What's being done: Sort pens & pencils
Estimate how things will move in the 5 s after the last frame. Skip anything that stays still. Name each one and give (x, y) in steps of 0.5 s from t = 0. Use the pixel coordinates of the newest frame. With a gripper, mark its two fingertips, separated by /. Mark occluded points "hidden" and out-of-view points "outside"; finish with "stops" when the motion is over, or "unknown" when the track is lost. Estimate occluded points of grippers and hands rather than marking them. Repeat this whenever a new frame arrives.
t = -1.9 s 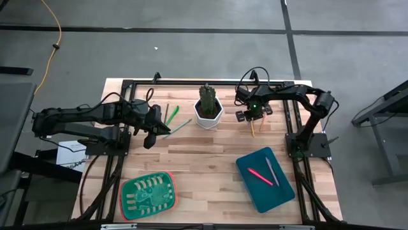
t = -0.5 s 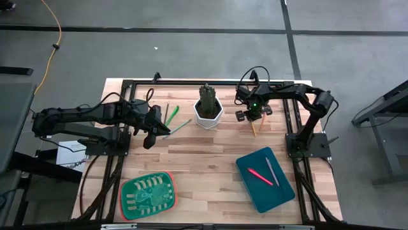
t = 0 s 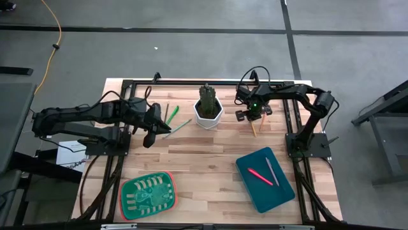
yellow pencil: (252, 122) (251, 116) (246, 115) (241, 113) (235, 113) (227, 121) (220, 127) (215, 129) (211, 132) stops
robot's left gripper: (171, 130)/(171, 132) (173, 128)/(173, 130) (177, 125)/(176, 127) (178, 123)/(177, 125) (177, 122)/(176, 124) (183, 134)/(182, 136) (197, 134)/(195, 139) (203, 132)/(203, 137) (204, 131)/(204, 136) (206, 133)/(205, 138) (208, 136)/(207, 140)
robot's right gripper: (251, 121)/(251, 121) (251, 115)/(251, 115) (252, 105)/(252, 105) (242, 103)/(242, 103) (234, 113)/(234, 113) (225, 122)/(225, 122) (219, 128)/(219, 128) (215, 130)/(215, 130) (209, 133)/(209, 133) stops

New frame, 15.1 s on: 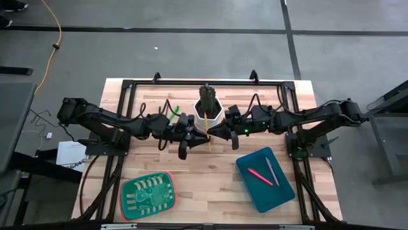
yellow pencil: (208, 132) (208, 132) (208, 132) (208, 133) (208, 133) (207, 133) (205, 134) (185, 152) (165, 170) (145, 188) (149, 194)
robot's left gripper: (211, 138)/(210, 141) (211, 139)/(210, 141) (211, 140)/(210, 140) (211, 140)/(210, 140) (210, 140)/(210, 140) (211, 139)/(211, 139) (208, 140)/(208, 140) (181, 162)/(181, 162) (150, 185)/(150, 185) (141, 192)/(141, 193) (141, 189)/(139, 194)
robot's right gripper: (207, 132)/(207, 132) (207, 132)/(207, 132) (207, 132)/(207, 132) (207, 132)/(207, 132) (207, 132)/(207, 132) (207, 132)/(207, 129) (217, 127)/(216, 122) (223, 125)/(222, 121) stops

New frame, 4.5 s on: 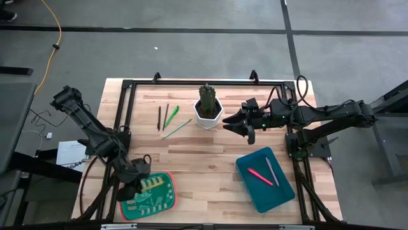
yellow pencil: (145, 188) (149, 194) (152, 199) stops
robot's left gripper: (141, 192)/(141, 193) (141, 189)/(139, 194) (161, 164)/(161, 168) (162, 142)/(163, 146) (165, 137)/(165, 141) (163, 136)/(163, 140) stops
robot's right gripper: (223, 127)/(222, 122) (223, 127)/(223, 122) (228, 123)/(231, 120) (255, 117)/(261, 116) (261, 111)/(266, 111) (259, 112)/(265, 112) (264, 122)/(270, 123) (265, 119)/(269, 120) (262, 119)/(266, 120) stops

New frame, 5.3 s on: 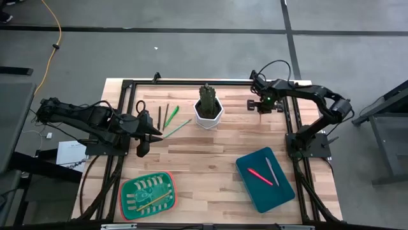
orange pencil: (261, 110) (255, 104) (250, 101) (245, 99) (232, 112) (218, 129) (210, 136) (209, 136) (205, 139) stops
robot's left gripper: (162, 135)/(162, 139) (165, 134)/(165, 138) (167, 133)/(167, 137) (172, 129)/(172, 133) (179, 126)/(178, 130) (194, 131)/(193, 135) (199, 133)/(198, 137) (203, 135)/(202, 138) (204, 135)/(204, 138) stops
robot's right gripper: (260, 114)/(260, 114) (256, 111)/(256, 111) (251, 104)/(251, 104) (246, 105)/(246, 105) (232, 118)/(232, 118) (217, 141)/(217, 141) (211, 146)/(211, 146) (210, 145)/(210, 145) (206, 148)/(206, 148) stops

